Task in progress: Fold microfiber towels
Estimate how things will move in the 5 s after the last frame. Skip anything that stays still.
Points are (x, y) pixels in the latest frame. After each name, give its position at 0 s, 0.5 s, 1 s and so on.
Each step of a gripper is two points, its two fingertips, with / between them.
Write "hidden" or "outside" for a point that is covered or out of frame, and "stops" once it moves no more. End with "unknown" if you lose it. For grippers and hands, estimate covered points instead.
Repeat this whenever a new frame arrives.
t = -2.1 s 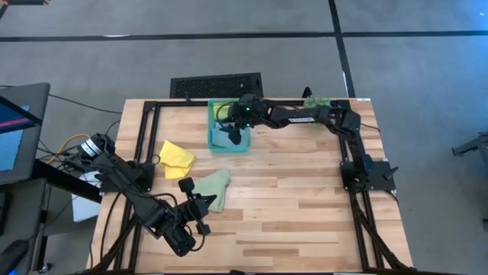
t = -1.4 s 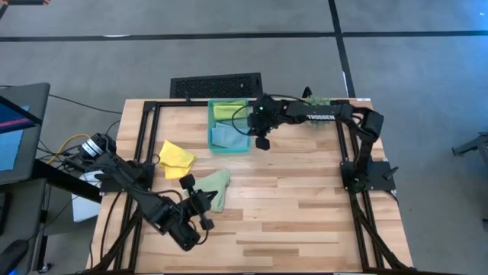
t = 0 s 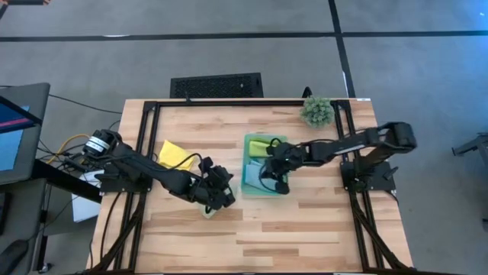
mint green towel: (213, 195) (213, 195) (213, 195) (213, 195) (213, 195) (213, 195) (213, 195) (213, 195) (213, 195) (214, 196) (233, 199)
teal basket: (265, 164) (265, 164) (265, 164) (265, 164) (265, 164) (261, 131) stops
light blue towel: (264, 175) (264, 175) (265, 173) (265, 173) (265, 173) (261, 141) stops
lime green towel: (266, 148) (266, 148) (266, 148) (266, 148) (266, 148) (262, 118) stops
robot's left gripper: (233, 175)/(233, 175) (237, 178)/(237, 178) (240, 184)/(240, 184) (233, 198)/(233, 198) (234, 200)/(235, 203) (234, 200)/(235, 203) (242, 210)/(243, 213) (187, 173)/(189, 175) (183, 174)/(189, 177) (198, 183)/(199, 184) (233, 185)/(233, 185)
robot's right gripper: (260, 178)/(260, 176) (256, 166)/(256, 165) (258, 166)/(258, 165) (274, 198)/(274, 198) (269, 202)/(269, 201) (256, 162)/(257, 161) (273, 207)/(273, 206) (269, 194)/(269, 193) (268, 194)/(268, 193) (268, 195)/(268, 194) (272, 195)/(272, 194)

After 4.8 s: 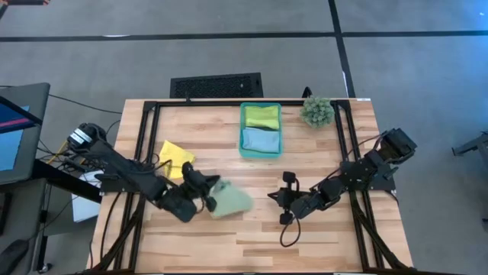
mint green towel: (228, 199) (241, 200) (244, 215) (250, 209) (249, 208) (247, 205) (251, 214) (264, 233) (258, 213) (260, 223) (263, 224)
robot's left gripper: (220, 177)/(220, 177) (247, 214)/(247, 215) (252, 221)/(252, 221) (237, 188)/(237, 188) (238, 190)/(238, 190) (239, 191)/(239, 191) (232, 206)/(232, 206) (232, 228)/(232, 228) (229, 181)/(229, 181) (233, 211)/(233, 211) (219, 204)/(219, 204)
robot's right gripper: (268, 196)/(268, 195) (276, 195)/(276, 194) (274, 218)/(273, 215) (286, 235)/(283, 229) (282, 213)/(281, 207) (283, 230)/(280, 222) (276, 205)/(276, 203) (309, 225)/(309, 224) (285, 174)/(285, 173) (291, 206)/(290, 205) (296, 181)/(296, 180)

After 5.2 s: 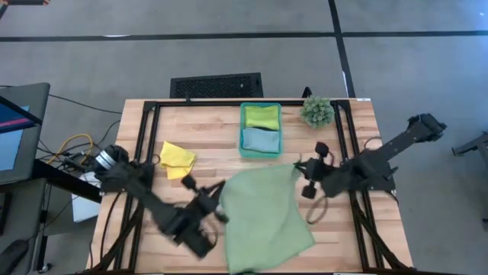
mint green towel: (264, 217) (262, 213) (259, 209) (258, 207) (262, 195) (262, 189) (260, 190) (261, 189) (261, 189) (261, 190) (261, 193)
robot's left gripper: (225, 179)/(225, 179) (226, 165)/(226, 165) (226, 169)/(226, 169) (227, 170)/(227, 170) (223, 164)/(223, 164) (213, 141)/(213, 141) (227, 198)/(227, 198) (236, 209)/(236, 209) (221, 166)/(221, 166) (218, 184)/(218, 184) (229, 217)/(229, 217)
robot's right gripper: (293, 165)/(294, 163) (294, 165)/(296, 157) (286, 156)/(287, 148) (286, 156)/(286, 155) (292, 152)/(293, 151) (301, 144)/(301, 143) (307, 177)/(307, 177) (312, 193)/(312, 193) (301, 154)/(301, 153) (302, 169)/(302, 169) (306, 187)/(306, 187)

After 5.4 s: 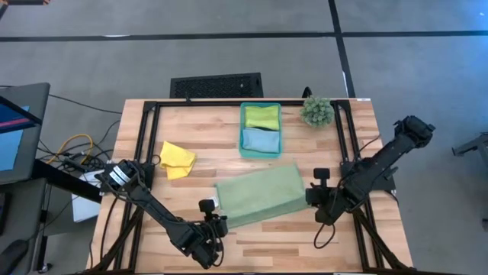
robot's left gripper: (226, 217)/(226, 217) (229, 205)/(229, 205) (219, 172)/(219, 172) (215, 166)/(215, 166) (226, 208)/(226, 208) (226, 221)/(226, 221) (228, 223)/(228, 223) (226, 225)/(226, 225) (231, 227)/(232, 229) (231, 219)/(232, 223) (225, 218)/(225, 218)
robot's right gripper: (308, 193)/(308, 193) (307, 193)/(307, 192) (301, 156)/(301, 155) (301, 150)/(301, 150) (305, 181)/(305, 180) (310, 195)/(310, 194) (307, 198)/(307, 198) (309, 203)/(309, 202) (312, 209)/(311, 202) (309, 209)/(308, 204) (313, 212)/(312, 210)

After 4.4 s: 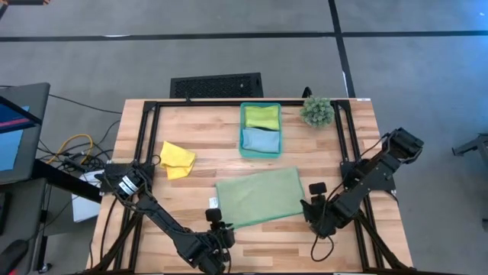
mint green towel: (260, 198) (262, 199) (266, 203) (270, 206) (272, 209) (274, 210) (274, 210) (273, 206) stops
robot's left gripper: (232, 224)/(233, 227) (224, 217)/(224, 217) (231, 220)/(231, 220) (233, 231)/(233, 231) (234, 218)/(234, 218) (237, 230)/(237, 230) (233, 204)/(233, 204) (230, 204)/(230, 204) (230, 204)/(230, 204) (243, 219)/(243, 219) (243, 216)/(243, 216)
robot's right gripper: (314, 211)/(312, 204) (310, 211)/(309, 210) (313, 216)/(312, 210) (307, 215)/(306, 210) (296, 226)/(295, 222) (285, 210)/(284, 206) (294, 200)/(294, 197) (290, 186)/(291, 183) (296, 202)/(296, 198) (284, 195)/(284, 192) (284, 239)/(282, 234)

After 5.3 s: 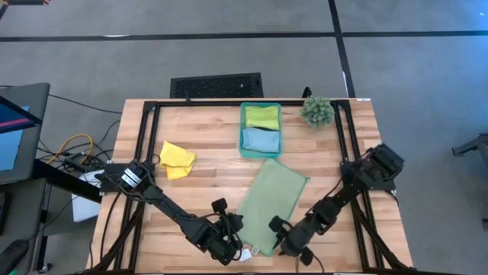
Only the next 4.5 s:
robot's left gripper: (242, 215)/(242, 215) (242, 216)/(242, 216) (243, 215)/(243, 215) (243, 216)/(243, 216) (243, 218)/(243, 218) (235, 222)/(235, 222) (235, 223)/(235, 223) (238, 231)/(238, 231) (234, 235)/(234, 235) (239, 230)/(239, 230)
robot's right gripper: (279, 254)/(273, 248) (275, 260)/(269, 256) (270, 255)/(265, 251) (268, 252)/(268, 252) (273, 251)/(273, 250) (273, 253)/(272, 252) (278, 258)/(272, 253) (282, 236)/(279, 232) (282, 218)/(282, 216) (286, 198)/(286, 197)

